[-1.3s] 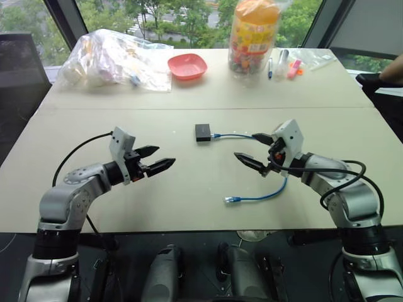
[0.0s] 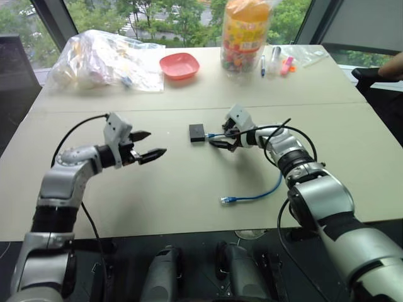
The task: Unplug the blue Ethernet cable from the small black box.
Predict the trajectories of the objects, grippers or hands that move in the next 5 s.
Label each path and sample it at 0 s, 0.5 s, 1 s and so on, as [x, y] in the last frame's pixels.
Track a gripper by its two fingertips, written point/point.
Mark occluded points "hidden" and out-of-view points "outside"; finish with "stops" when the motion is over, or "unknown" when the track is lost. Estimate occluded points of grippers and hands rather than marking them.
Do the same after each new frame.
small black box: [197, 133] [196, 118] [194, 100] [194, 96] [193, 97] [195, 91] [198, 87] [200, 89] [200, 91] [198, 90] [202, 98]
blue Ethernet cable: [254, 167] [253, 161] [251, 153] [252, 151] [251, 150] [257, 145] [264, 141] [266, 142] [265, 143] [267, 142] [271, 148]
left gripper: [167, 150]/[151, 133] [174, 134]/[161, 123] [184, 109]/[175, 101] [195, 99]/[189, 93] [193, 95]/[191, 95] [196, 87]/[195, 90] [200, 82]/[198, 86] [201, 84]/[199, 87] [201, 86]/[200, 89] [199, 85]/[198, 88] [204, 94]/[202, 96]
right gripper: [208, 142]/[222, 126] [209, 127]/[216, 117] [210, 109]/[213, 102] [211, 104]/[212, 99] [209, 109]/[212, 101] [206, 102]/[211, 99] [205, 95]/[209, 97] [206, 93]/[208, 96] [209, 91]/[210, 95] [211, 90]/[212, 93] [218, 101]/[224, 103]

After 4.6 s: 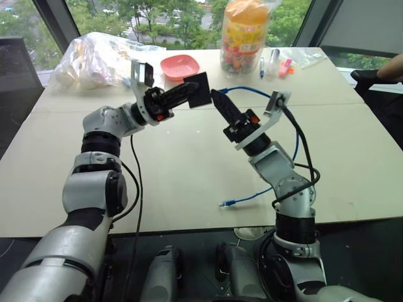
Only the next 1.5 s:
small black box: [198, 90] [203, 101] [208, 111] [210, 123]
blue Ethernet cable: [267, 142] [273, 149] [278, 157] [281, 163]
left gripper: [198, 84]/[197, 88] [205, 97]/[203, 98] [212, 109]/[208, 107] [215, 123]/[210, 118]
right gripper: [212, 89]/[212, 93] [219, 104]/[227, 105] [227, 119]/[241, 118] [229, 130]/[249, 128]

